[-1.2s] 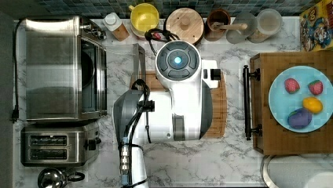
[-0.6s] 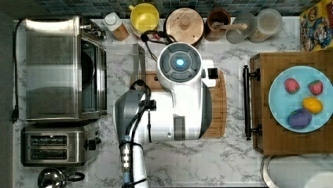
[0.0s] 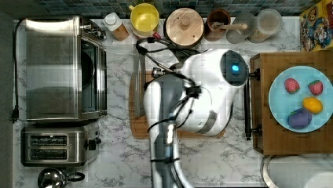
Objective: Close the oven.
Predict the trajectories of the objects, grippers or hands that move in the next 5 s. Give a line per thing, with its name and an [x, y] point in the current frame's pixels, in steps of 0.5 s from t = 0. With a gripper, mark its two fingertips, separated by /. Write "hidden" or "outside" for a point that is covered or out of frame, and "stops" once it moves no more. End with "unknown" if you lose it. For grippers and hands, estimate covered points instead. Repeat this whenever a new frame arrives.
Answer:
glass oven door with metal handle: [124, 81] [124, 81] [124, 81] [124, 81] [124, 81] [124, 80] [123, 80] [122, 80] [117, 79] [106, 78] [93, 79]
gripper: [165, 80]/[161, 78] [178, 76]/[174, 75] [175, 81]/[172, 80] [155, 84]/[152, 83] [146, 87]/[144, 86] [146, 86]/[144, 85] [145, 85]/[143, 84] [144, 84]/[141, 83] [132, 81]/[128, 81] [114, 78]/[109, 79] [89, 80]/[84, 81]

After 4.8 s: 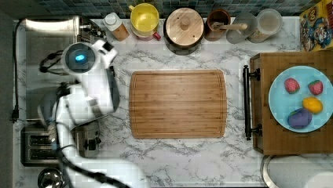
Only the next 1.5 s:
gripper: [100, 78]/[95, 79] [83, 82]/[79, 84] [70, 84]/[65, 86] [50, 85]/[44, 86]

